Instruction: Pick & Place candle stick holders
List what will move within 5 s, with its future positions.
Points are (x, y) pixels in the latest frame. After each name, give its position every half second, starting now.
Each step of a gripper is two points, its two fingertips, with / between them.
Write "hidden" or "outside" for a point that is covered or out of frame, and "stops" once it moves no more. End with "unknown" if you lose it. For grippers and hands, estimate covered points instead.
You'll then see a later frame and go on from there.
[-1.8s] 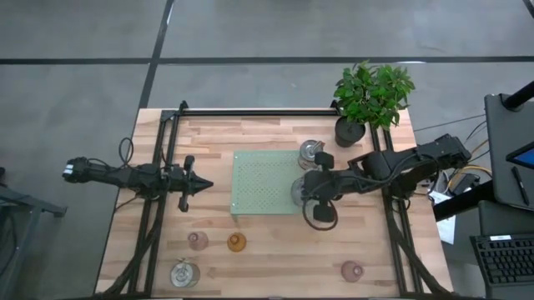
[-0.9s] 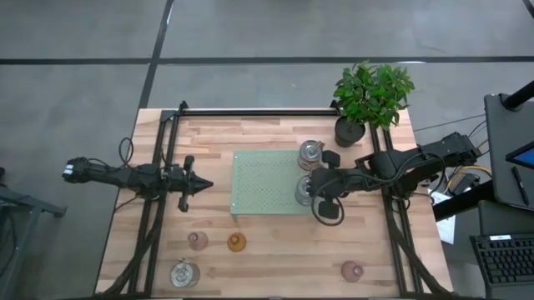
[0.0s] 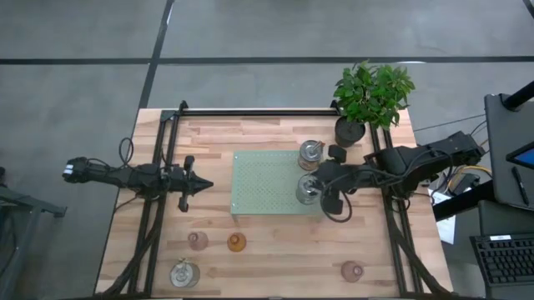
robot's left gripper: (213, 185)/(213, 185) (213, 185)/(213, 185) (213, 185)/(213, 185) (213, 185)/(213, 185) (213, 185)/(213, 185) (213, 185)/(213, 185) (213, 184)/(213, 185) (213, 178)/(213, 178) (213, 177)/(213, 177) (213, 177)/(213, 177) (209, 164)/(209, 164)
robot's right gripper: (310, 186)/(311, 176) (300, 199)/(301, 190) (301, 205)/(301, 205) (305, 195)/(305, 194) (299, 207)/(299, 207) (307, 231)/(307, 231) (312, 236)/(312, 236) (309, 212)/(309, 212) (306, 209)/(306, 209) (307, 215)/(307, 215) (307, 215)/(307, 215)

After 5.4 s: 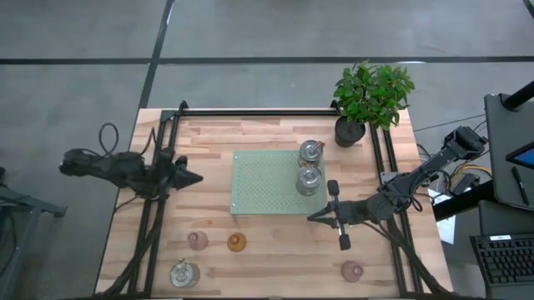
robot's left gripper: (206, 180)/(206, 180) (203, 208)/(203, 208) (188, 257)/(188, 257) (178, 286)/(178, 286) (177, 281)/(177, 281) (178, 282)/(178, 282) (180, 279)/(180, 279) (185, 271)/(185, 271) (190, 265)/(193, 271) stops

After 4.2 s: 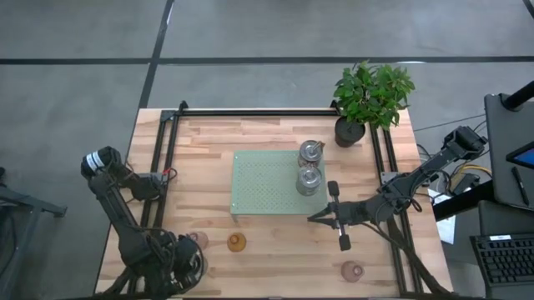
clear glass jar candle holder: (193, 268) (192, 267) (192, 267) (192, 267) (193, 266) (195, 265) (201, 252) (217, 228) (235, 208) (252, 189) (267, 175)
robot's left gripper: (190, 266)/(193, 273) (192, 267)/(194, 274) (193, 267)/(194, 270) (193, 269)/(193, 270) (193, 269)/(194, 270) (196, 269)/(196, 270) (200, 253)/(201, 255) (212, 228)/(213, 229) (232, 186)/(232, 187) (249, 160)/(250, 161) (266, 166)/(267, 168)
robot's right gripper: (307, 219)/(307, 219) (307, 219)/(307, 219) (307, 219)/(307, 219) (307, 219)/(307, 219) (307, 219)/(307, 219) (307, 219)/(307, 219) (308, 219)/(308, 219) (308, 219)/(308, 219) (308, 219)/(308, 219) (313, 225)/(313, 225) (320, 230)/(320, 230)

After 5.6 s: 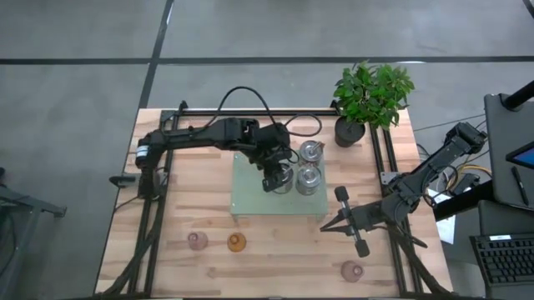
clear glass jar candle holder: (280, 178) (288, 189) (294, 192) stops
robot's left gripper: (282, 172)/(283, 173) (289, 178)/(290, 180) (294, 181)/(294, 182) (296, 185)/(296, 186) (296, 182)/(297, 188) (277, 190)/(276, 197) (250, 226)/(249, 234) (236, 241)/(236, 248) (237, 241)/(237, 248) (236, 244)/(236, 246) (242, 250)/(242, 250)

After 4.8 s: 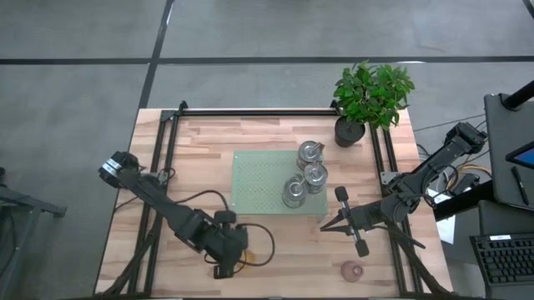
amber glass candlestick holder: (244, 257) (249, 216) (254, 171) (252, 167) (250, 163) stops
robot's left gripper: (240, 251)/(240, 251) (242, 228)/(242, 228) (246, 166)/(246, 166) (243, 154)/(243, 155) (246, 155)/(246, 158) (250, 153)/(250, 156) (250, 152)/(251, 155) (252, 147)/(252, 150) (239, 169)/(240, 172) (217, 226)/(218, 230) (199, 244)/(200, 247)

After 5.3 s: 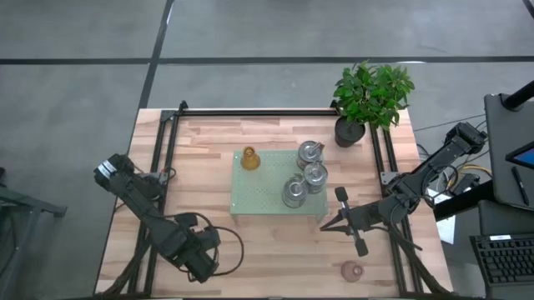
pink glass candlestick holder: hidden (198, 241) (198, 241) (198, 241) (199, 239) (205, 224) hidden hidden hidden hidden hidden
robot's left gripper: (201, 250)/(201, 254) (192, 238)/(194, 247) (194, 239)/(196, 248) (195, 241)/(195, 244) (193, 239)/(193, 241) (199, 224)/(199, 225) (224, 197)/(225, 199) (247, 181)/(247, 182) (246, 171)/(246, 172) stops

